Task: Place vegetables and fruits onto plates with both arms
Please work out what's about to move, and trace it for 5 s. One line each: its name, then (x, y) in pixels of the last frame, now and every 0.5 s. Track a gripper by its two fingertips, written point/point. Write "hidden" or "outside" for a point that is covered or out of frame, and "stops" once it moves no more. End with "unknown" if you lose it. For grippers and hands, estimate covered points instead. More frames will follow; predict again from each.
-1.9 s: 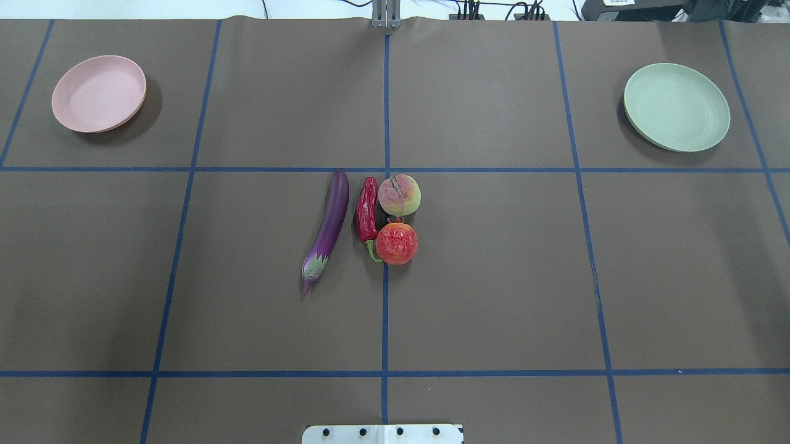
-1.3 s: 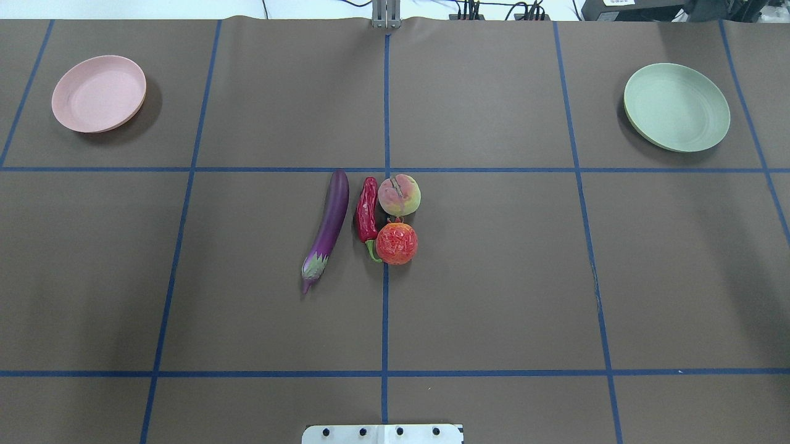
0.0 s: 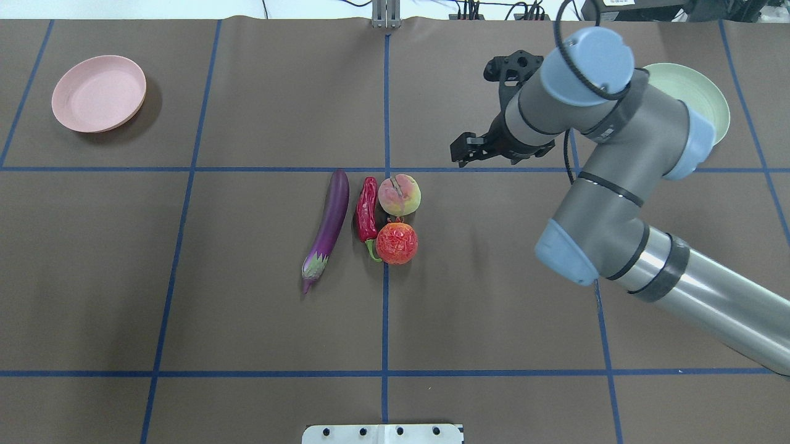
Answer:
pink-green peach: (399, 195) (399, 195) (399, 195) (399, 195) (400, 196) (442, 152) (490, 102) (622, 85) (671, 98) (681, 108) (672, 118)
robot's right gripper: (460, 163)/(507, 160) (389, 174)/(435, 170) (377, 184)/(422, 178) (378, 195)/(422, 188) (379, 202)/(420, 194) (389, 179)/(426, 173) (473, 107)/(510, 98) (610, 91)/(643, 77) (666, 107)/(695, 97) (661, 95)/(697, 90) (643, 80)/(682, 78)

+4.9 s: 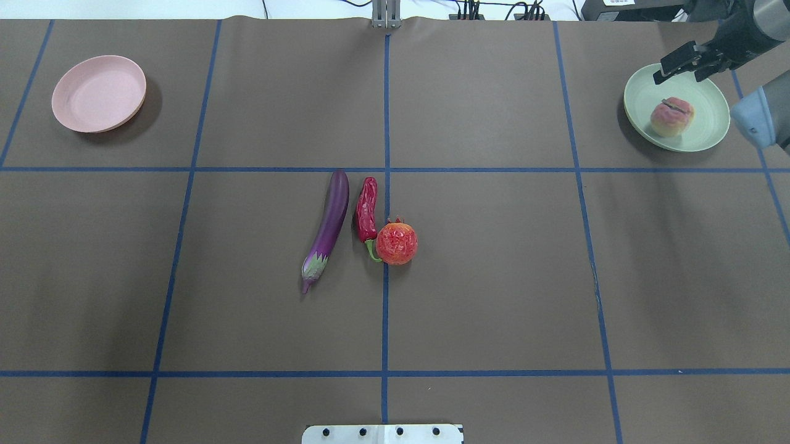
red pomegranate: (396, 243) (396, 243) (396, 243) (396, 243) (396, 243) (396, 243) (395, 241) (430, 186) (522, 105) (630, 65) (700, 88)
robot's right gripper: (651, 82)/(689, 79) (558, 103)/(601, 104) (437, 177)/(486, 177) (373, 222)/(421, 223) (373, 235)/(420, 234) (376, 243)/(422, 242) (376, 242)/(414, 240) (403, 189)/(441, 185) (503, 106)/(539, 97) (607, 74)/(639, 64) (685, 95)/(712, 84)

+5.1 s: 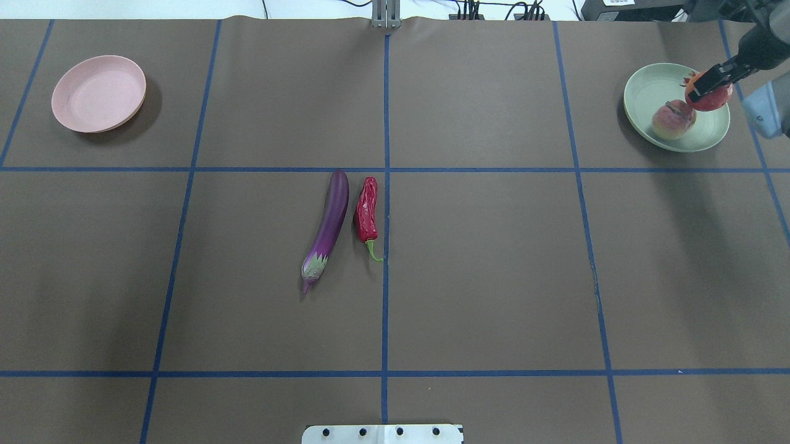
robot's left gripper: outside outside outside outside outside (65, 117)/(107, 124) (220, 157)/(263, 162) (299, 190)/(342, 192) (309, 211)/(350, 214) (317, 226)/(352, 230) (319, 231)/(354, 235)
robot's right gripper: (688, 99)/(716, 87) (697, 104)/(732, 92) (704, 86)/(743, 77) (785, 102)/outside outside outside outside stops

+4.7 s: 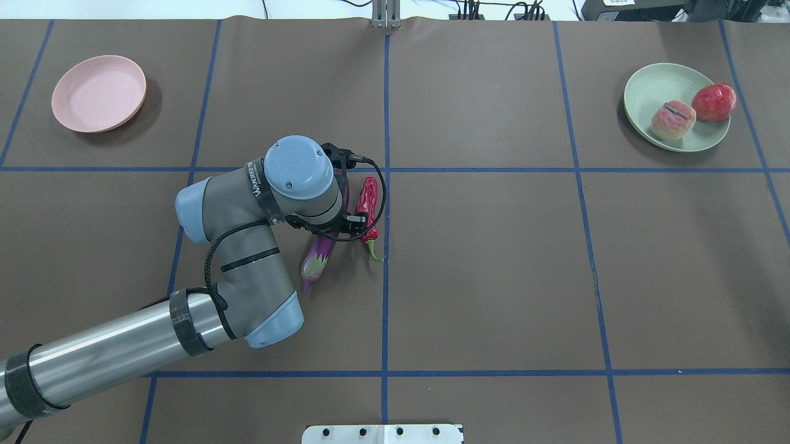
purple eggplant: (327, 231) (325, 217) (299, 165) (212, 89) (107, 58) (94, 70) (94, 89) (94, 102) stops
robot's left gripper: (318, 229)/(353, 234) (326, 230)/(348, 233) (305, 184)/(323, 186) (206, 94)/(223, 98) (97, 58)/(112, 65) (73, 80)/(95, 90) (82, 60)/(123, 75) (183, 74)/(227, 75) (304, 135)/(348, 130) (346, 188)/(389, 183) (345, 205)/(387, 202)

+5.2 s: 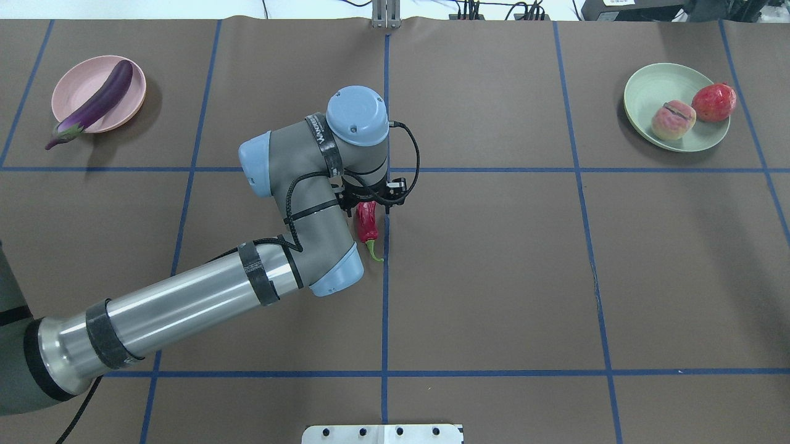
red chili pepper: (368, 216) (367, 211) (347, 182) (302, 117) hidden (78, 76) (79, 84) (80, 92) stops
robot's left gripper: (351, 213)/(386, 210) (359, 220)/(381, 218) (341, 188)/(357, 189) (250, 80)/(267, 84) (132, 28)/(148, 35) (68, 70)/(83, 78) (43, 75)/(81, 94) outside/(37, 78) outside outside outside

